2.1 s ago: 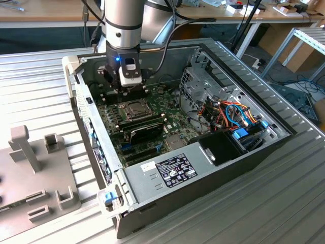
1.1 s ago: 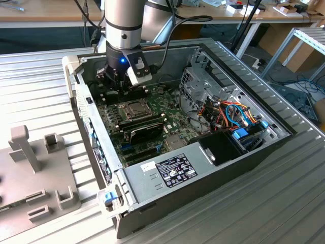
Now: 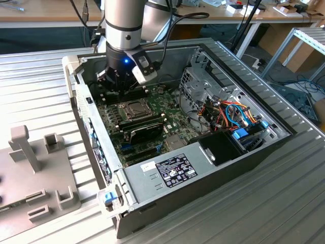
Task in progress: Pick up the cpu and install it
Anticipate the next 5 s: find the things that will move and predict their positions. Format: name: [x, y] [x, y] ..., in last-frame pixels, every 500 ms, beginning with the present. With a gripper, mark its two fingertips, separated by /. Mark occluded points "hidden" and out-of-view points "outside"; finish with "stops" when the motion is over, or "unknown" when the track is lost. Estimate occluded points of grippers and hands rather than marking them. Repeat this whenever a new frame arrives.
gripper: [121, 98]/[121, 98] [121, 98]/[121, 98] [122, 99]/[121, 99] [119, 97]/[119, 97] [118, 94]/[118, 94] stops

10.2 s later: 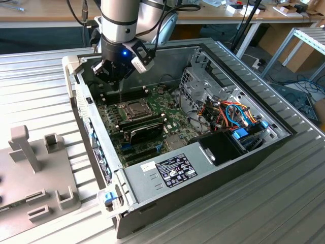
metal CPU socket lever: [120, 97] [124, 95] [129, 96] stops
gripper: [116, 87]/[116, 87] [119, 87]/[119, 87] [123, 86]/[123, 86] stops

